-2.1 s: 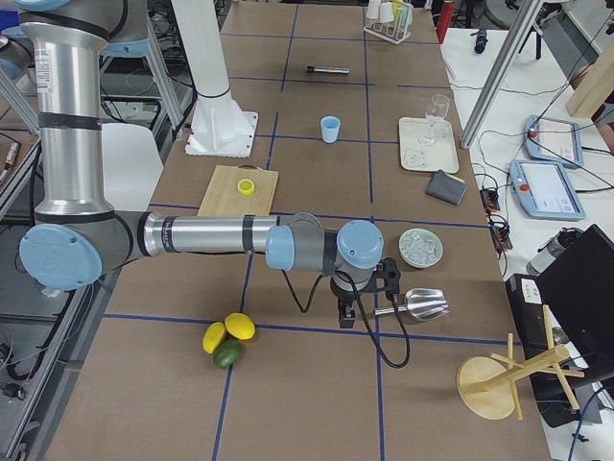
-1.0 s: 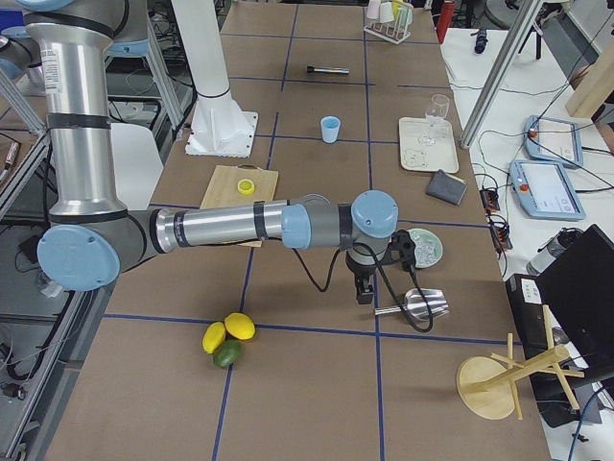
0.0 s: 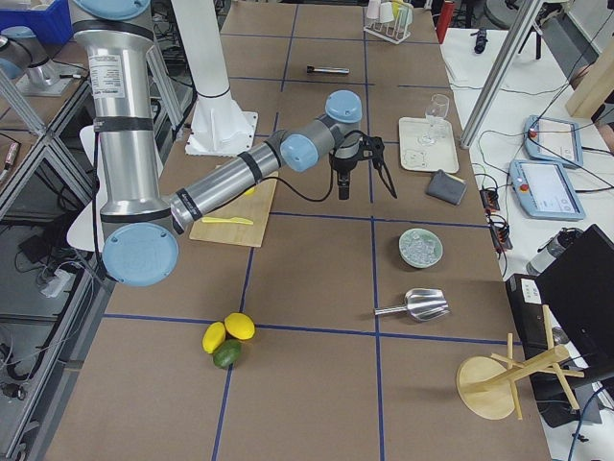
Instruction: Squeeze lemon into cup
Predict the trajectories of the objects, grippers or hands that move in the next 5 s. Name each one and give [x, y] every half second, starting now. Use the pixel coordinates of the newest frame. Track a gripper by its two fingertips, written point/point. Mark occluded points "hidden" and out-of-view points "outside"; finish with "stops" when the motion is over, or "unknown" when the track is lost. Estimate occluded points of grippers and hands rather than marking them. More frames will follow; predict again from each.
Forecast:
yellow lemon slice: hidden [246, 185] [246, 185] [246, 185] [246, 185] [247, 185] [249, 185] [250, 185] [250, 181] [251, 177] [264, 165]
robot's right gripper: [342, 173]/[343, 198] [306, 151]/[302, 173] [274, 149]/[269, 169] [258, 163]/[254, 181] [256, 174]/[253, 193] [252, 175]/[249, 194] [249, 176]/[246, 194] [249, 179]/[247, 194] [249, 183]/[247, 192] [250, 179]/[248, 188] [261, 168]/[258, 178]

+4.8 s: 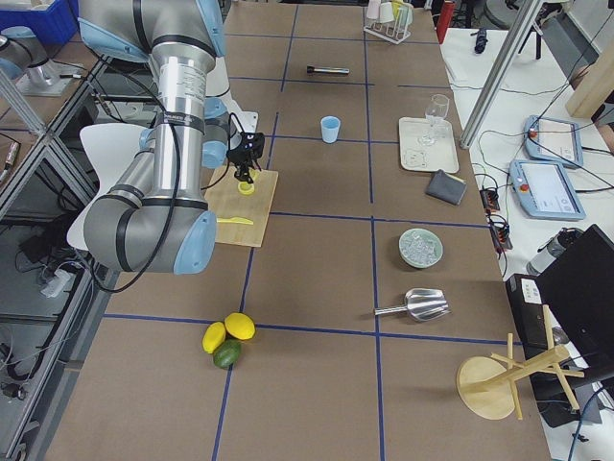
yellow lemon slice: [251, 175] [283, 150] [314, 125] [329, 114] [333, 114] [335, 117] hidden hidden hidden hidden hidden
robot's left gripper: outside outside outside outside outside outside outside outside outside [358, 11]/[355, 19] [346, 35]/[344, 43]
robot's right gripper: [255, 172]/[253, 181] [275, 157]/[273, 166] [315, 124]/[313, 132] [330, 113]/[328, 120] [335, 112]/[333, 119] [336, 116]/[334, 123] [334, 115]/[332, 125] [337, 109]/[333, 124] [346, 114]/[344, 129] [355, 145]/[359, 162] [364, 170]/[369, 191]

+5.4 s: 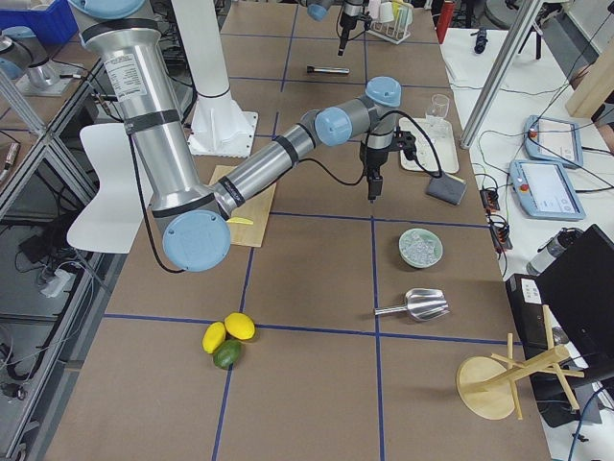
steel muddler with black tip: [328, 70] [328, 70] [328, 70] [328, 70] [328, 70] [328, 70] [331, 67] [344, 56] [359, 49] [375, 43] [387, 40]
robot's left gripper: [340, 47]/[338, 56] [340, 54]/[338, 63] [337, 60]/[335, 69] [336, 63]/[334, 72] [336, 64]/[334, 72] [335, 66]/[334, 72] [335, 69]/[334, 71] [348, 56]/[347, 59] [381, 31]/[380, 35] [397, 21]/[395, 24] [395, 31]/[392, 34]
robot's right gripper: [366, 178]/[371, 200] [365, 182]/[369, 205] [366, 181]/[370, 204] [365, 181]/[369, 204] [365, 181]/[369, 204] [365, 180]/[369, 203] [365, 180]/[369, 203] [365, 178]/[369, 201] [363, 176]/[367, 200] [361, 179]/[364, 202] [359, 200]/[360, 225]

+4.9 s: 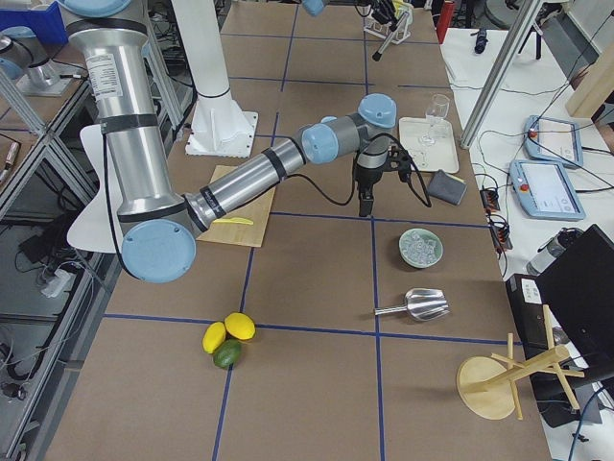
steel muddler with black tip: [390, 37] [369, 58] [350, 78] [345, 86] [341, 95] [336, 103] [333, 106] [333, 101] [334, 95] [343, 81] [354, 63]
robot's left gripper: [396, 29]/[393, 32] [383, 38]/[381, 40] [354, 65]/[351, 67] [346, 81]/[343, 84] [346, 86]/[342, 89] [339, 92]/[336, 95] [336, 98]/[333, 102] [336, 99]/[333, 102] [337, 85]/[333, 88] [348, 66]/[343, 69] [359, 51]/[354, 52]
robot's right gripper: [359, 196]/[361, 221] [354, 232]/[357, 262] [347, 259]/[349, 291] stops

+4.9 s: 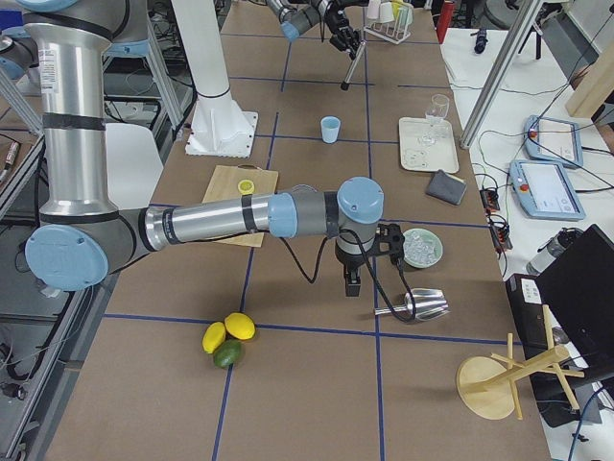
steel muddler with black tip: [354, 65] [351, 45] [348, 28] [343, 36] [338, 45] [336, 51] [334, 57] [332, 64] stops
robot's left gripper: [359, 54]/[354, 55] [361, 32]/[357, 33] [355, 22]/[353, 24] [346, 33]/[346, 36] [345, 43]/[345, 46] [343, 49]/[343, 52] [339, 56]/[339, 59] [339, 53]/[338, 61] [350, 39]/[349, 49] [369, 1]/[366, 11] outside

